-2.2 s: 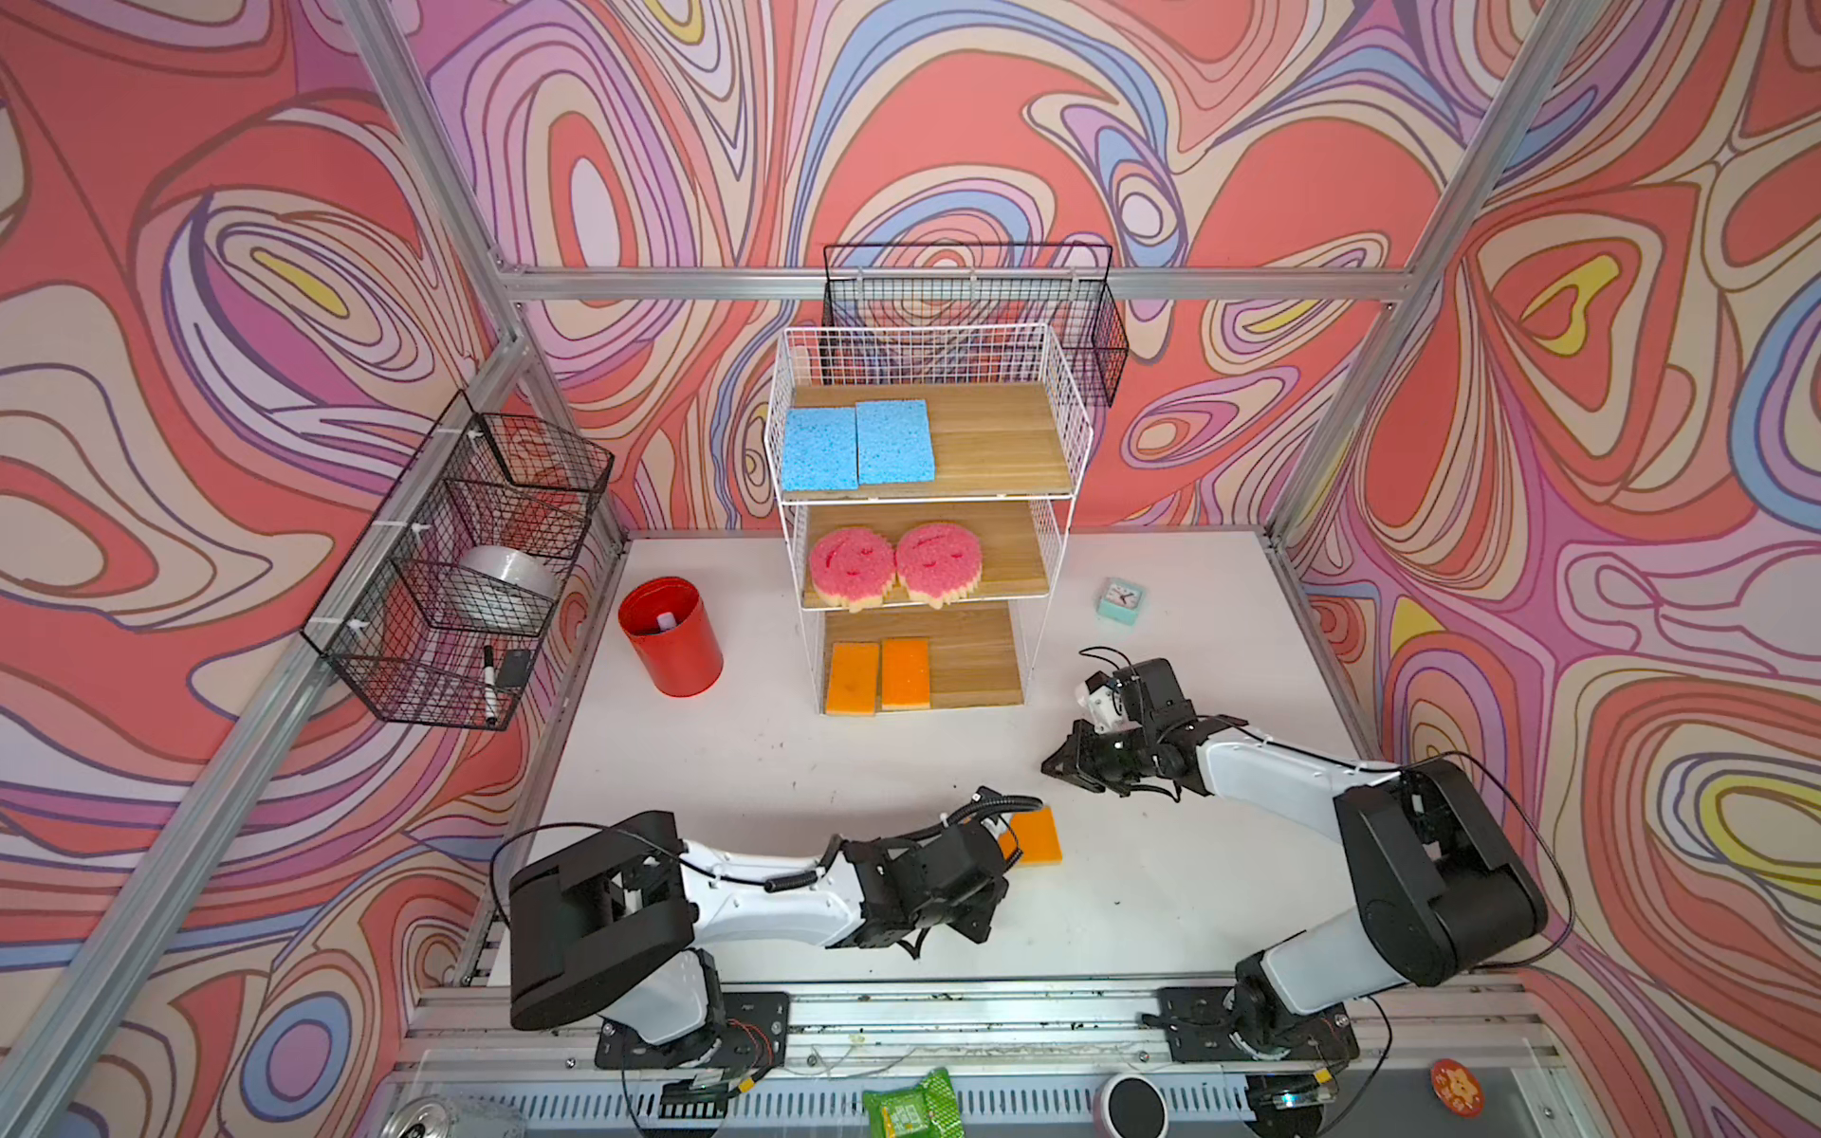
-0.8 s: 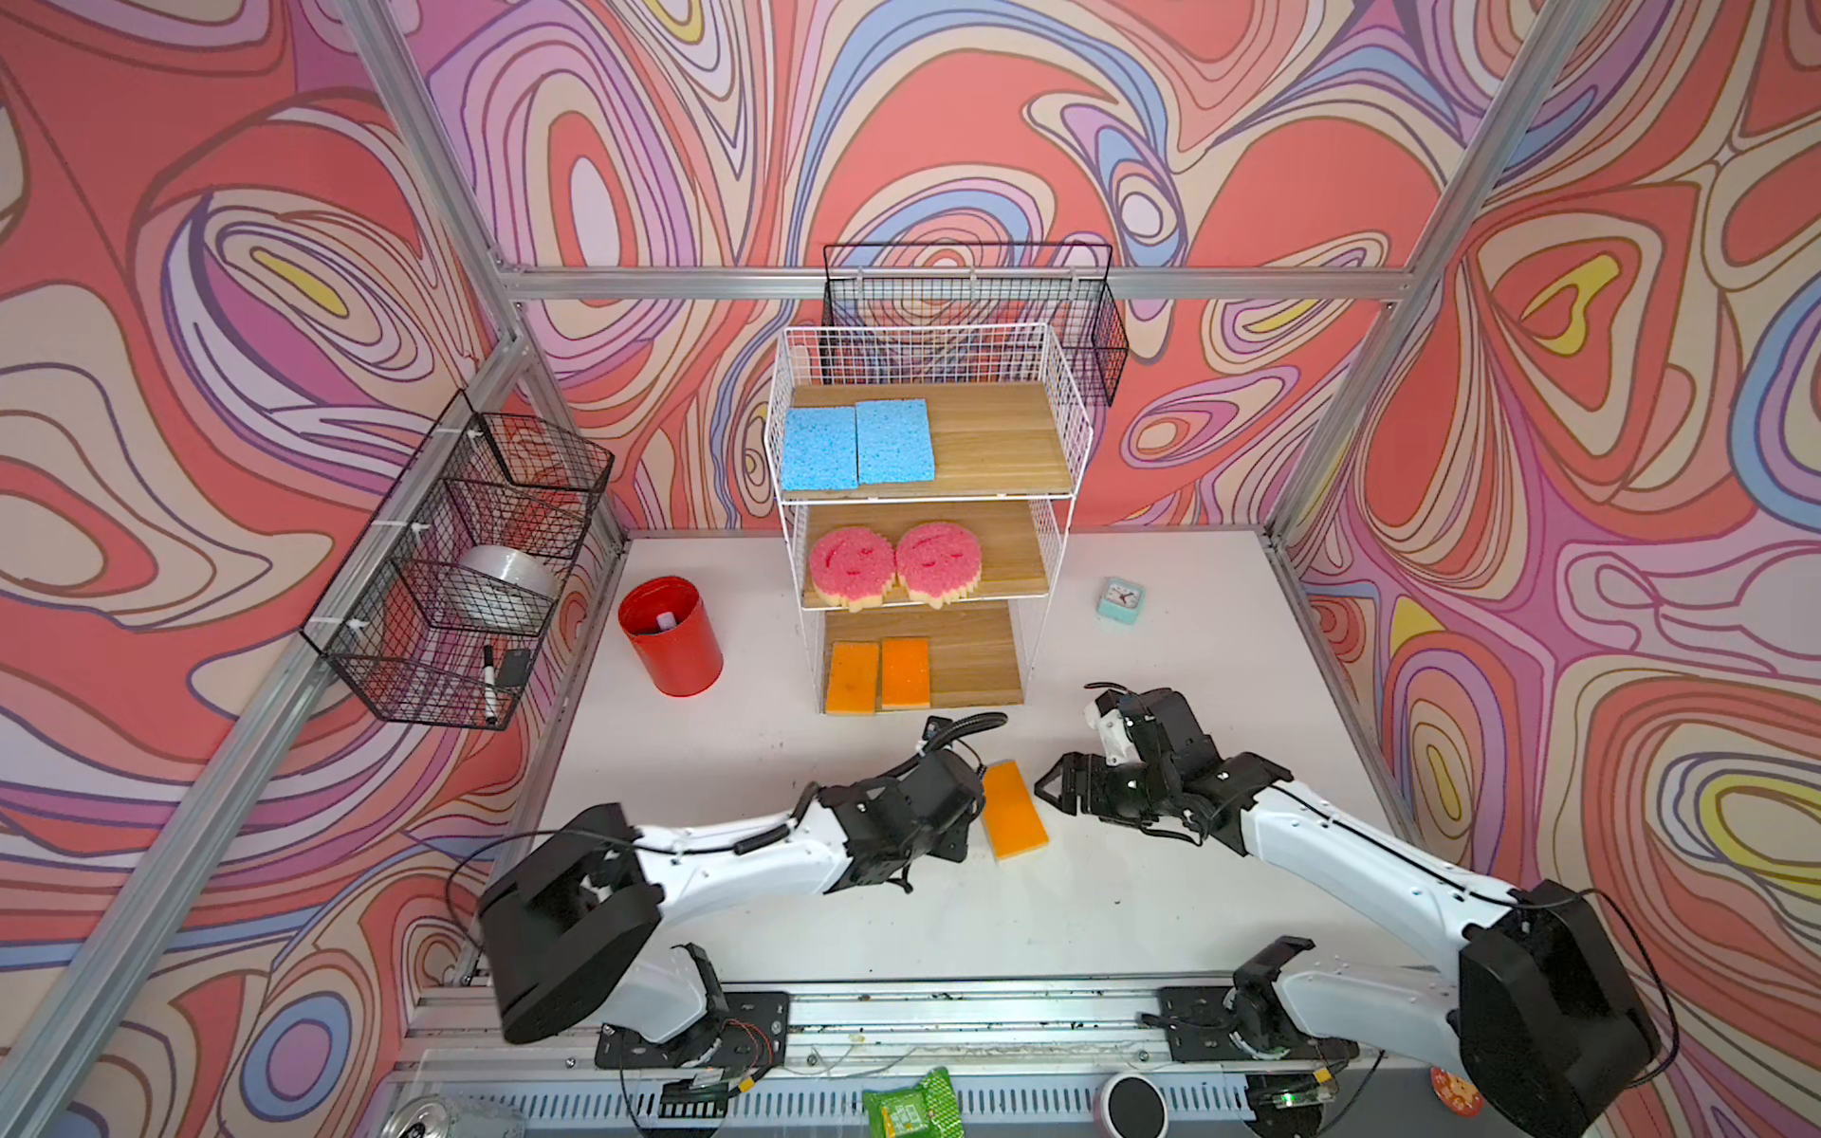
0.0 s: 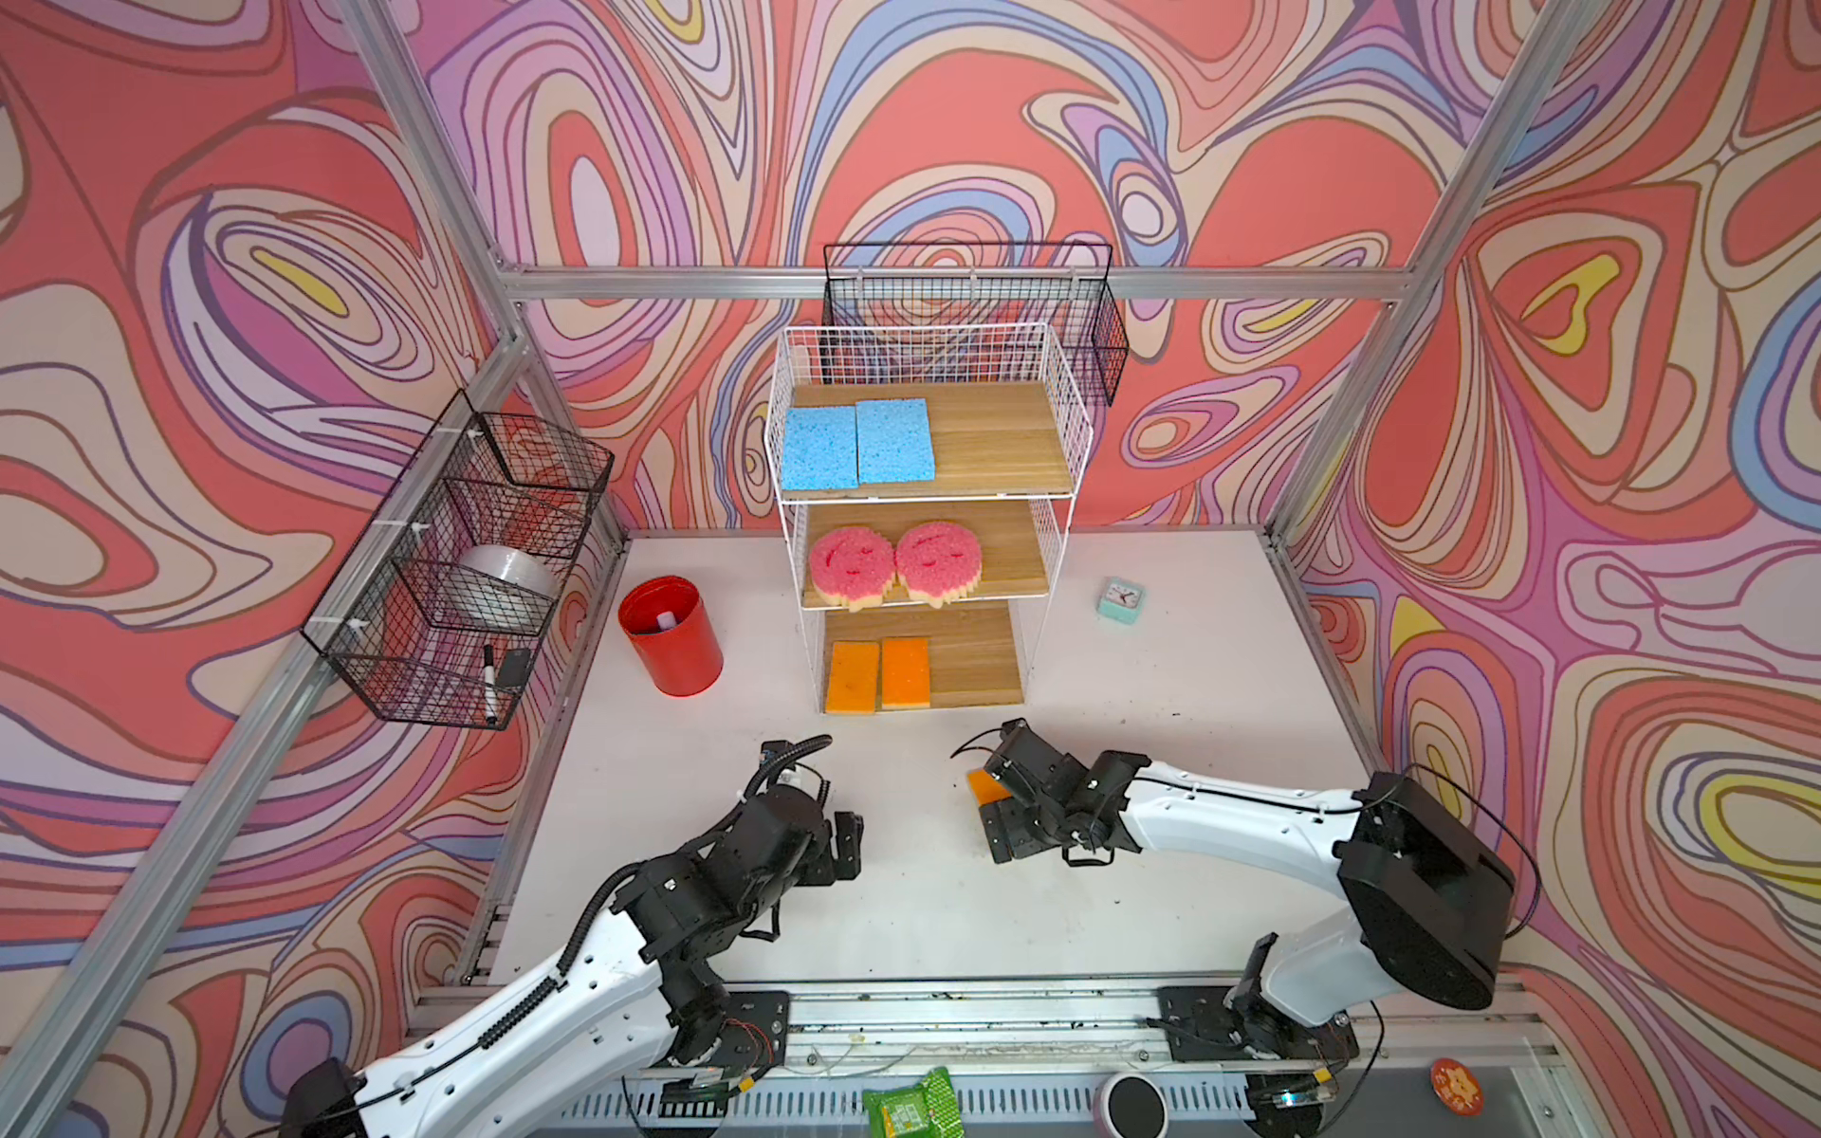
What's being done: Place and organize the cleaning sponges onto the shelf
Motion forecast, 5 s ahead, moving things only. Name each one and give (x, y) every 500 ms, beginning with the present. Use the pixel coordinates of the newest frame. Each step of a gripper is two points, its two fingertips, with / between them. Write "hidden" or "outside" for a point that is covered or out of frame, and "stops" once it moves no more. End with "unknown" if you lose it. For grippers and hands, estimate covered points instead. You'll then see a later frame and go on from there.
robot's right gripper: (990, 834)/(1053, 813) (992, 840)/(1042, 822) (984, 819)/(1028, 806) (944, 739)/(987, 734) (947, 710)/(990, 708) (946, 693)/(989, 690) (945, 691)/(989, 688) (933, 692)/(980, 689) (926, 695)/(972, 689) stops

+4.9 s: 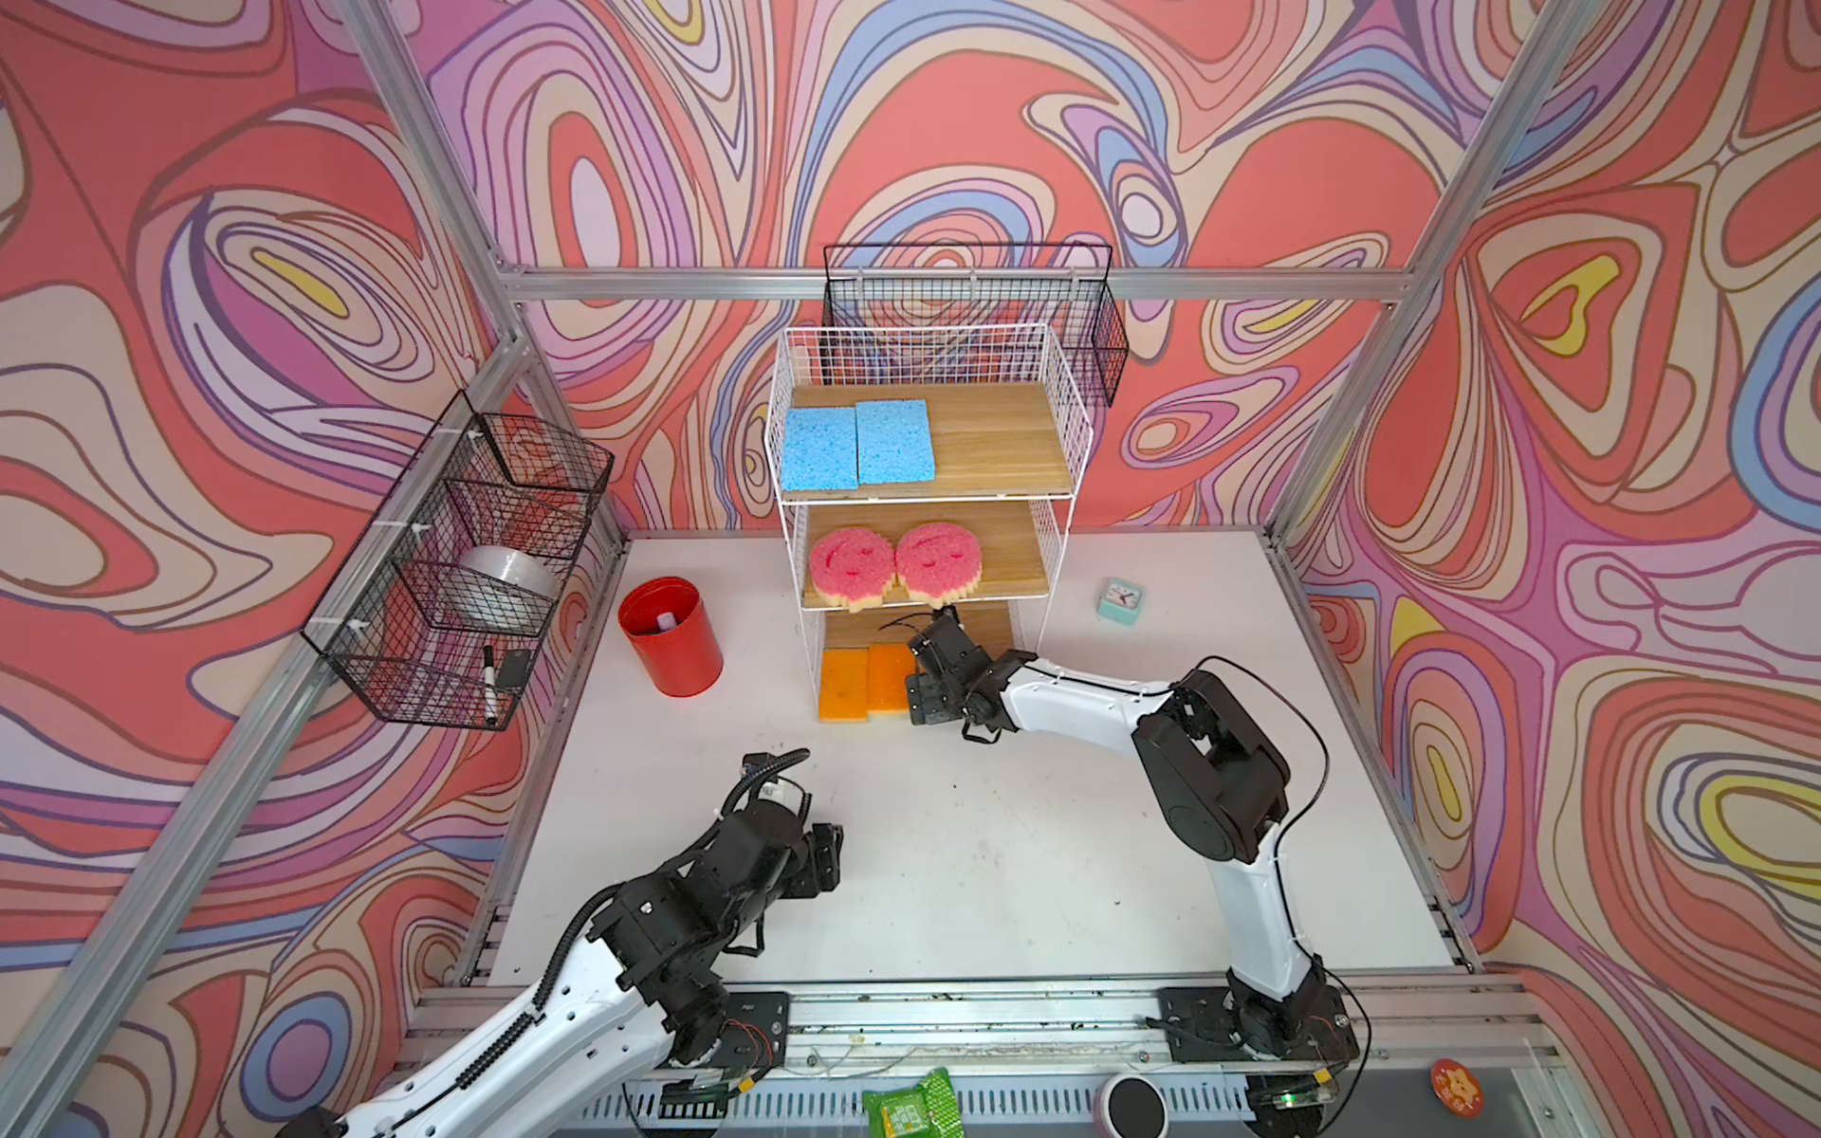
robot's left gripper: (781, 834)/(840, 831) (822, 817)/(836, 816) (833, 787)/(834, 787) (849, 768)/(850, 768) (851, 757)/(852, 757) (846, 755)/(847, 755) (844, 750)/(845, 750) (790, 728)/(847, 719) (686, 752)/(766, 725) (665, 746)/(738, 728) (670, 696)/(740, 683)
robot's right gripper: (917, 696)/(973, 685) (920, 688)/(975, 679) (977, 693)/(981, 693) (991, 692)/(994, 691) (982, 688)/(984, 688) (973, 693)/(975, 693) (969, 694)/(973, 694) (985, 681)/(998, 680) (1082, 674)/(1138, 685) (1169, 681)/(1239, 706) (1171, 666)/(1240, 684)

